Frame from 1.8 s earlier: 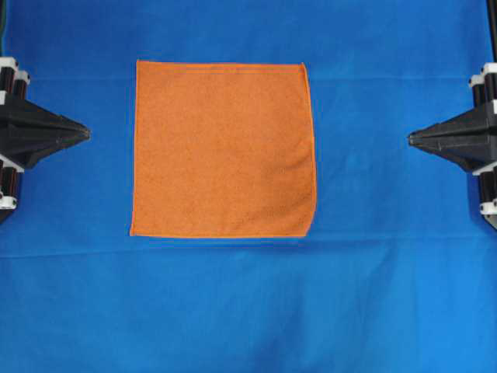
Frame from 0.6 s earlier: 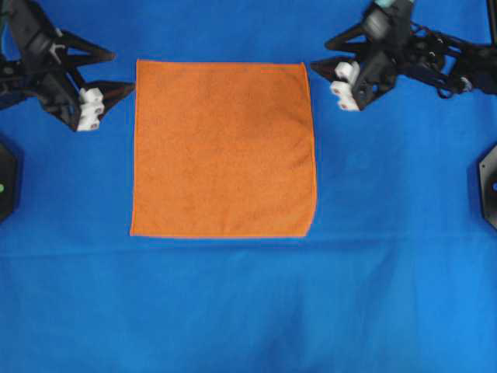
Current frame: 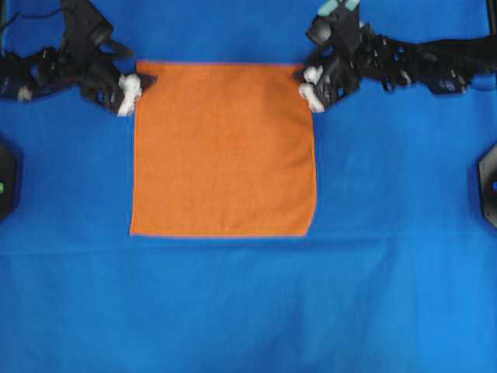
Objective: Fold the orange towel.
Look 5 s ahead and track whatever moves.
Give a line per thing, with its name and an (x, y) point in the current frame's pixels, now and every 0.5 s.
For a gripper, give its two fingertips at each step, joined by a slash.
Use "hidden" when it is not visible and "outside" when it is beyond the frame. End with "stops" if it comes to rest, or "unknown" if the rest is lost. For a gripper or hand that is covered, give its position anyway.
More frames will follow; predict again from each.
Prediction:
orange towel: (224, 150) (224, 145) (224, 151) (224, 151) (223, 172) (223, 189) stops
robot's left gripper: (133, 51)/(160, 81) (149, 67)/(152, 70) (149, 65)/(151, 67) (145, 71)/(147, 73) (150, 134)/(151, 138) (144, 200)/(144, 204) (145, 210)/(145, 214) (146, 195)/(146, 231) (144, 169)/(144, 204) (144, 135)/(150, 167) (144, 138)/(151, 167)
robot's right gripper: (289, 81)/(312, 53) (297, 74)/(305, 64) (295, 72)/(303, 62) (294, 70)/(301, 60) (294, 128)/(300, 115) (298, 190)/(302, 177) (300, 200)/(303, 187) (288, 232)/(296, 189) (290, 201)/(299, 160) (295, 167)/(309, 130) (297, 166)/(312, 131)

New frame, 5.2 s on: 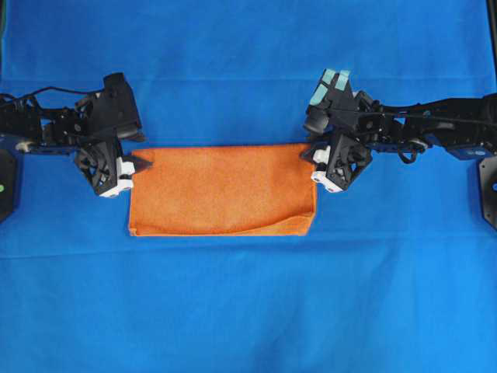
orange towel: (223, 190) (222, 190) (224, 175) (224, 156) (246, 141) (276, 128) (301, 124) (317, 131) (314, 136) (300, 140) (288, 143)
robot's left gripper: (143, 140)/(149, 167) (144, 153)/(145, 156) (142, 148)/(142, 152) (126, 152)/(126, 156) (183, 192)/(182, 196) (288, 210)/(287, 214) (323, 212)/(322, 216) (366, 217)/(365, 222) (293, 218)/(293, 222) (273, 225)/(272, 228) (274, 218)/(268, 254)
robot's right gripper: (297, 166)/(311, 135) (300, 163)/(305, 150) (302, 147)/(307, 133) (309, 135)/(314, 119) (305, 71)/(312, 57) (285, 17)/(294, 4) (294, 15)/(303, 2) (337, 21)/(346, 8) (293, 41)/(301, 28) (271, 49)/(277, 36) (264, 59)/(283, 17)

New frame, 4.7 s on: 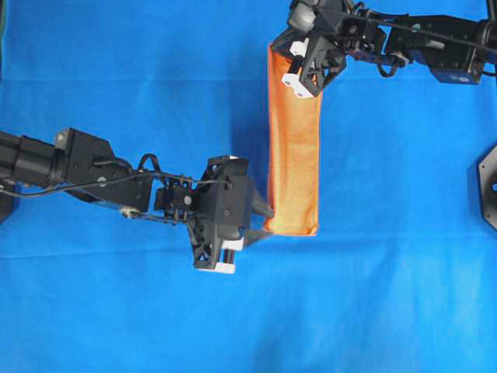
orange towel: (294, 141) (283, 144) (274, 146) (274, 146) (274, 146) (274, 146) (274, 146) (274, 146) (275, 144) (276, 137) (276, 136)
robot's left gripper: (273, 220)/(271, 239) (272, 215)/(266, 251) (224, 195)/(217, 234) (171, 140)/(168, 182) (154, 125)/(155, 164) (176, 95)/(182, 134) (222, 43)/(240, 84) (230, 47)/(248, 83) (242, 70)/(243, 73) (245, 58)/(246, 61) (239, 62)/(240, 65)
robot's right gripper: (270, 49)/(277, 35) (262, 60)/(281, 18) (290, 52)/(310, 6) (352, 123)/(364, 70) (356, 137)/(367, 88) (340, 101)/(358, 57) (314, 71)/(338, 37) (304, 84)/(326, 53) (309, 72)/(316, 62) (305, 64)/(313, 53) (306, 62)/(314, 51)

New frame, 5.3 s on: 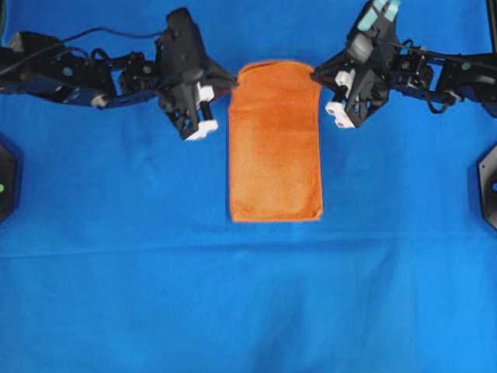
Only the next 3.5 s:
orange towel: (276, 141) (276, 171) (276, 177) stops
robot's left gripper: (238, 83)/(239, 87) (235, 155)/(235, 159) (233, 189)/(232, 193) (233, 186)/(232, 200) (226, 166)/(224, 206) (158, 143)/(153, 189) (90, 134)/(84, 182) (78, 139)/(73, 185)
robot's right gripper: (308, 82)/(315, 69) (310, 150)/(315, 136) (314, 185)/(317, 171) (310, 199)/(316, 173) (305, 216)/(311, 172) (372, 187)/(371, 133) (421, 173)/(422, 119) (421, 177)/(422, 124)

